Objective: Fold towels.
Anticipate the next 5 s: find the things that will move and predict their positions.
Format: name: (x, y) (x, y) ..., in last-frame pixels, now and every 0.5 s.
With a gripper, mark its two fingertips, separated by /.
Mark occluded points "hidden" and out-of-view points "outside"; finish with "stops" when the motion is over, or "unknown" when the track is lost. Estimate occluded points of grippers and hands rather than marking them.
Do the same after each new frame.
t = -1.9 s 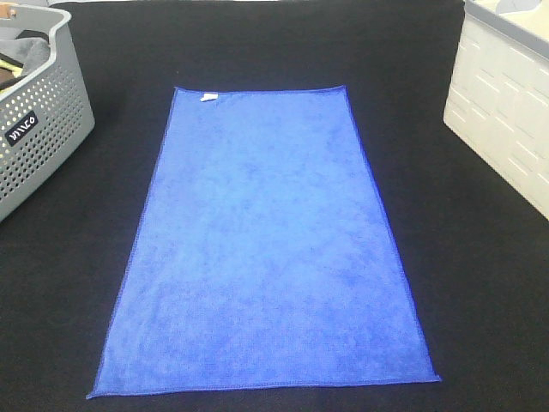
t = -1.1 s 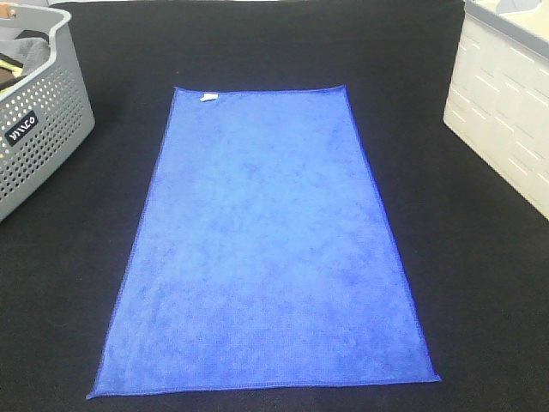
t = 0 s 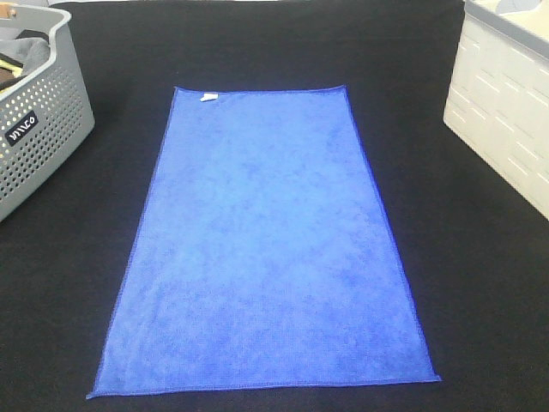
left gripper: outside outside outside outside outside outside (81, 270)/(91, 299) (106, 285)/(113, 307) (136, 302)/(138, 317) (157, 315)/(156, 325) (146, 312)/(144, 323)
right gripper: outside outside outside outside outside outside (447, 268)/(517, 292) (420, 283)/(469, 302) (389, 300)/(413, 314) (366, 313)/(371, 322) (375, 306)/(379, 315)

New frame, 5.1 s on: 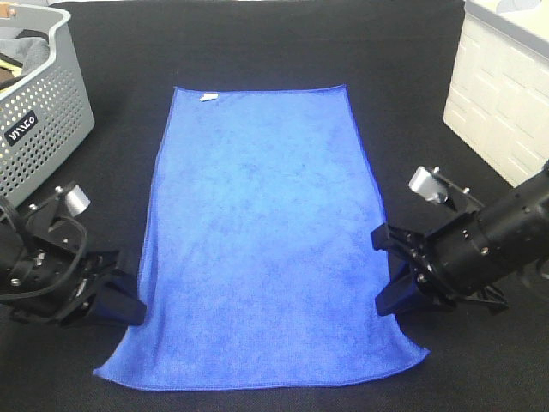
blue towel: (262, 250) (257, 276) (253, 290) (251, 265) (250, 213) (254, 187) (255, 175) stops
left gripper: (145, 312)/(142, 323) (101, 370)/(99, 378) (72, 393)/(69, 403) (77, 322)/(73, 337) (117, 190)/(114, 199) (154, 121)/(151, 127) (169, 107)/(159, 113) (179, 125)/(148, 129) (170, 156)/(126, 160) (156, 192)/(109, 201) (169, 208)/(121, 220)
right gripper: (377, 305)/(380, 314) (403, 365)/(406, 375) (419, 384)/(422, 396) (403, 306)/(406, 319) (361, 180)/(365, 187) (345, 123)/(349, 129) (341, 115)/(353, 121) (334, 117)/(374, 125) (338, 146)/(391, 158) (343, 187)/(392, 205) (340, 194)/(385, 214)

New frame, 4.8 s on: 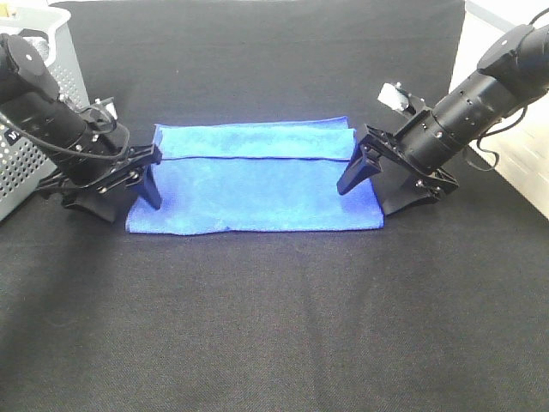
blue towel: (256, 179) (256, 179) (252, 203) (247, 229) (245, 233) (244, 218) (243, 203) (243, 197) stops
left gripper: (160, 208)/(113, 221) (182, 209)/(132, 218) (158, 238)/(125, 245) (131, 270)/(116, 275) (126, 267)/(114, 270) (140, 233)/(118, 236) (155, 200)/(123, 202) (161, 189)/(122, 193) (163, 194)/(118, 200) (158, 197)/(118, 205) (147, 201)/(135, 204)
right gripper: (340, 193)/(385, 214) (340, 195)/(384, 215) (357, 230)/(385, 244) (374, 267)/(386, 275) (375, 264)/(384, 271) (361, 225)/(379, 236) (347, 187)/(374, 200) (340, 170)/(376, 186) (339, 168)/(383, 184) stops

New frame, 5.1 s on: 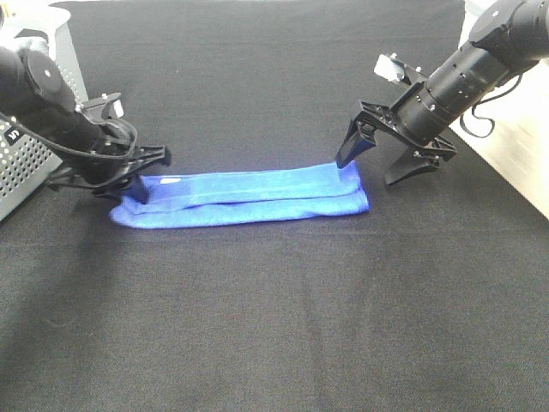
blue towel: (242, 197) (198, 187) (247, 189) (252, 194) (255, 197) stops
left gripper: (145, 202)/(137, 204) (106, 141)/(99, 143) (237, 144)/(230, 144) (269, 126)/(234, 137) (266, 98)/(212, 116) (201, 59)/(147, 77) (202, 62)/(147, 79) (195, 72)/(140, 87) (167, 60)/(104, 66) outside outside
right gripper: (338, 167)/(387, 184) (337, 173)/(386, 191) (336, 179)/(386, 203) (337, 147)/(386, 173) (306, 119)/(351, 152) (223, 125)/(260, 169) (229, 164)/(263, 202) (272, 158)/(307, 194) (322, 109)/(365, 140) (394, 49)/(452, 66) outside

